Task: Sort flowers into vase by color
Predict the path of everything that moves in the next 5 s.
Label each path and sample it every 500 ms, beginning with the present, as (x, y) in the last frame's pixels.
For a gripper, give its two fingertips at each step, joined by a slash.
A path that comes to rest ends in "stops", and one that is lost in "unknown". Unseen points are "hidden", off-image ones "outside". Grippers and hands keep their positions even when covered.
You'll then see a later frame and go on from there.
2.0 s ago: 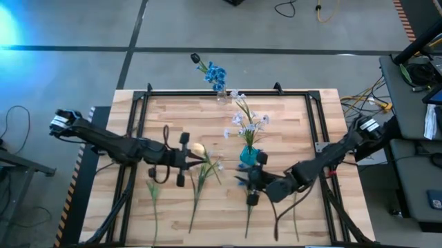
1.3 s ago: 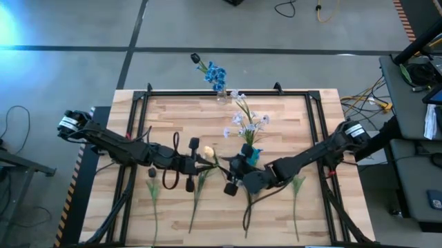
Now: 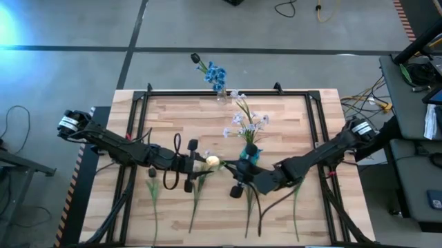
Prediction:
cream tulip: (220, 165) (246, 154) (258, 145) (258, 141) (257, 140) (257, 139) (257, 139) (258, 140) (259, 139) (260, 139) (257, 136)
robot's left gripper: (215, 164)/(214, 171) (205, 157)/(204, 166) (199, 152)/(199, 161) (198, 151)/(199, 160) (198, 150)/(199, 159) (196, 147)/(197, 156) (191, 148)/(192, 153) (191, 150)/(191, 154) stops
robot's right gripper: (223, 162)/(223, 162) (247, 151)/(248, 150) (259, 140)/(259, 139) (256, 136)/(256, 136) (254, 137)/(257, 132) (252, 139)/(258, 131) (253, 140)/(259, 131) (261, 145)/(266, 136) (267, 144)/(271, 135) (279, 156)/(284, 147) (273, 180)/(280, 175)

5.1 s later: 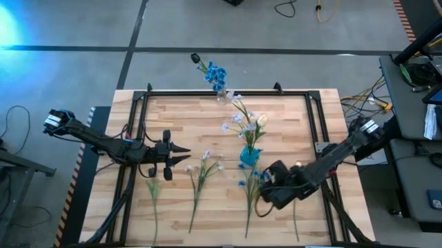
blue flower sprig: (253, 191) (253, 191) (256, 187) (261, 190) (261, 190) (256, 193) (249, 198) (226, 178) (220, 140) (230, 95) (243, 46)
robot's right gripper: (268, 185)/(276, 181) (248, 201)/(259, 198) (248, 199)/(258, 196) (256, 204)/(263, 202) (255, 206)/(267, 204) (256, 201)/(264, 200) (255, 213)/(256, 213) (241, 198)/(242, 198) (231, 151)/(231, 150) (246, 98)/(246, 97) (246, 61)/(246, 61)

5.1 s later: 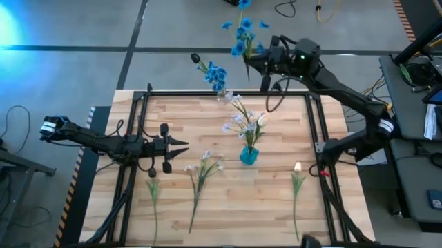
blue flower sprig: (246, 36) (251, 37) (248, 45) (243, 48) (236, 53) (231, 58) (232, 62) (232, 67) (230, 68) stops
robot's left gripper: (189, 144)/(189, 148) (189, 144)/(189, 148) (189, 144)/(189, 148) (189, 144)/(189, 148) (189, 144)/(189, 148) (189, 144)/(189, 148) (189, 144)/(189, 148) (189, 144)/(189, 148) (189, 144)/(189, 148) (190, 146)/(191, 150) (195, 151)/(196, 154)
robot's right gripper: (245, 60)/(245, 59) (243, 59)/(243, 59) (239, 61)/(239, 61) (235, 63)/(235, 63) (230, 68)/(230, 68) (225, 72)/(226, 68) (226, 75)/(229, 69) (231, 78)/(235, 70) (238, 76)/(242, 68) (252, 65)/(252, 65) (263, 85)/(263, 85)

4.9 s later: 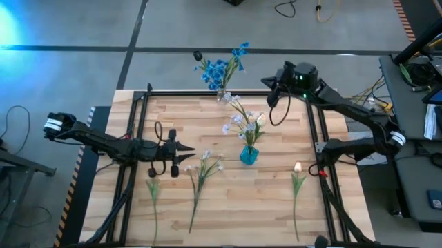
peach tulip: (296, 194) (296, 194) (296, 194) (295, 195) (294, 195) (290, 187) (280, 169) (271, 150) (259, 138) (250, 138) (251, 138)
robot's right gripper: (261, 80)/(261, 80) (275, 104)/(275, 104) (285, 138)/(286, 137) (293, 170)/(300, 166) (292, 186)/(301, 184) (288, 181)/(288, 180) (267, 153)/(267, 153) (268, 136)/(268, 136) (258, 137)/(258, 137) (249, 135)/(249, 135) (250, 137)/(250, 136)

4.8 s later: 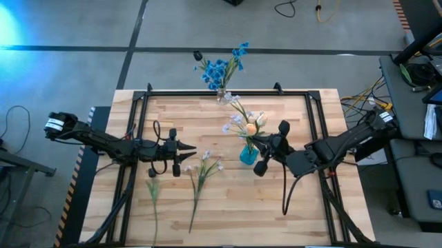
black tulip: (154, 200) (154, 200) (154, 200) (154, 200) (154, 200) (154, 200) (154, 200) (159, 189) (170, 158) (183, 108) (193, 50)
robot's left gripper: (196, 149)/(197, 152) (196, 149)/(197, 152) (196, 149)/(197, 152) (197, 152)/(197, 155) (191, 161)/(191, 164) (163, 181)/(165, 183) (149, 181)/(154, 185) (158, 180)/(159, 181) (178, 144)/(178, 144) (189, 104)/(189, 104) (194, 38)/(194, 38)
robot's right gripper: (249, 137)/(249, 137) (253, 133)/(255, 131) (252, 140)/(256, 133) (260, 157)/(263, 148) (268, 162)/(268, 162) (267, 162)/(267, 162) (267, 163)/(267, 162) (267, 162)/(267, 162) (266, 161)/(266, 161) stops

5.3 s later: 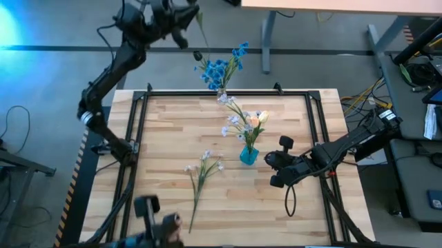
black tulip: (200, 18) (213, 16) (214, 33) (213, 43) (213, 51) (214, 56) (215, 60) (216, 65) (218, 70) stops
robot's left gripper: (198, 7)/(198, 7) (214, 1)/(214, 1) (213, 22)/(213, 22) (214, 33)/(214, 33) (212, 41)/(212, 41) (213, 50)/(213, 50) (214, 52)/(214, 52) (216, 54)/(216, 55) (218, 57)/(217, 61) (219, 59)/(219, 65) (220, 58)/(220, 64)

